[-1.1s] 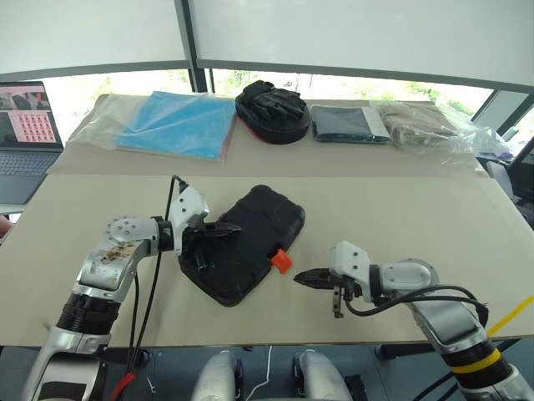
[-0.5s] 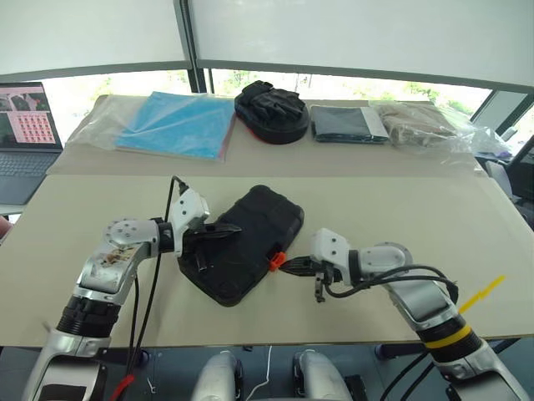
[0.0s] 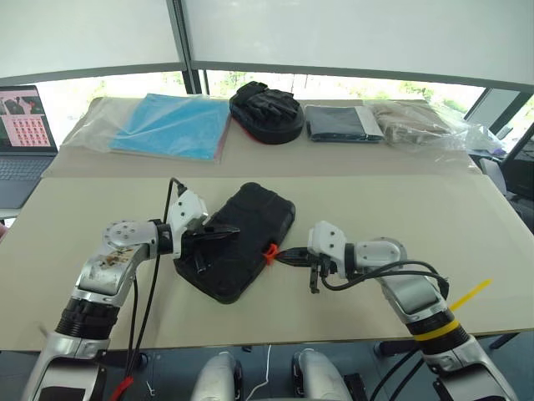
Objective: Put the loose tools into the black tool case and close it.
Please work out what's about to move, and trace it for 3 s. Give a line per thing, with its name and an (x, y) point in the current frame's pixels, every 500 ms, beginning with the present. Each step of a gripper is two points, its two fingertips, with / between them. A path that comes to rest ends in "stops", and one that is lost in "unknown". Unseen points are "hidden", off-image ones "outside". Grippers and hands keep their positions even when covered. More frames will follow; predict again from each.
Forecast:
black tool case with orange latch: (235, 242) (234, 243) (233, 243) (231, 243) (226, 242) stops
left gripper: (240, 231)/(233, 233) (240, 232)/(232, 234) (239, 232)/(231, 235) (237, 233)/(229, 236) (233, 236)/(226, 239) (218, 239)/(215, 246) (139, 269)/(158, 294)
right gripper: (274, 256)/(274, 258) (272, 255)/(272, 257) (271, 257)/(271, 259) (269, 258)/(269, 260) (264, 255)/(264, 257) (275, 248)/(274, 256) (335, 234)/(325, 272)

